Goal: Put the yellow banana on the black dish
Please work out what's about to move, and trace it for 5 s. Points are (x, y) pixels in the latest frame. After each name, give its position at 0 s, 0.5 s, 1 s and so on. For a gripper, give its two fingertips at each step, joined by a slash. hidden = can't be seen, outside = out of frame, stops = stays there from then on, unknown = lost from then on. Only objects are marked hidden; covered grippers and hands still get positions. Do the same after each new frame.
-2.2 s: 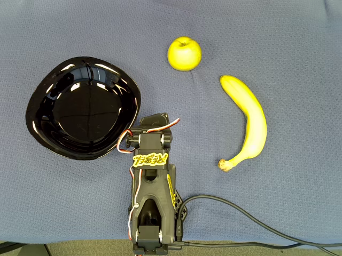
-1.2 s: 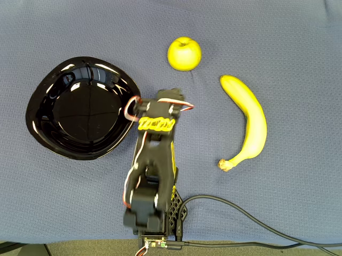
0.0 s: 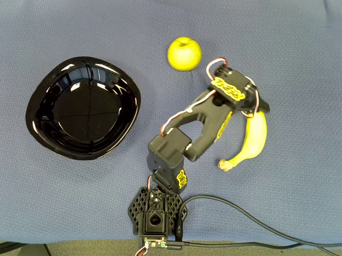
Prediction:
yellow banana: (253, 121) (253, 121) (253, 121) (256, 121) (253, 121) (250, 120) (247, 116) (239, 108) (201, 88) (145, 79) (108, 84)
black robot gripper: (230, 96)/(268, 110) (242, 106)/(282, 121) (246, 114)/(286, 126) (249, 115)/(272, 120) (246, 114)/(265, 118) (243, 112)/(262, 117) (240, 108)/(260, 112) (231, 102)/(251, 103) (193, 88)/(212, 80) (139, 83)/(150, 65) (105, 91)/(106, 70)

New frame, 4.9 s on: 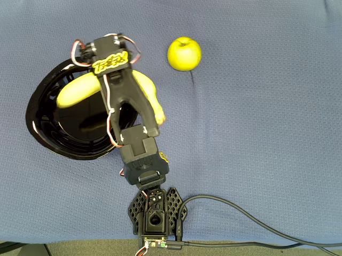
yellow banana: (111, 83) (95, 85) (80, 87) (82, 92) (86, 94) (90, 96) stops
black robot gripper: (107, 91)/(110, 69) (95, 93)/(91, 73) (82, 95)/(73, 76) (84, 99)/(75, 81) (87, 102)/(78, 80) (91, 105)/(81, 79) (93, 105)/(83, 76) (93, 100)/(83, 72) (94, 96)/(82, 67) (128, 91)/(121, 68) (155, 121)/(159, 111)

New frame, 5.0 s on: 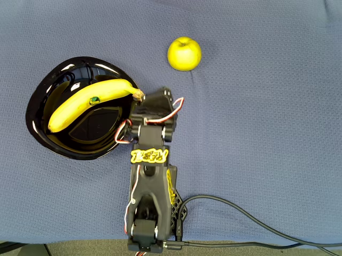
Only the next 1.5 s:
black robot gripper: (155, 121)/(159, 111) (159, 131)/(163, 125) (153, 135)/(157, 131) (150, 138)/(154, 135)

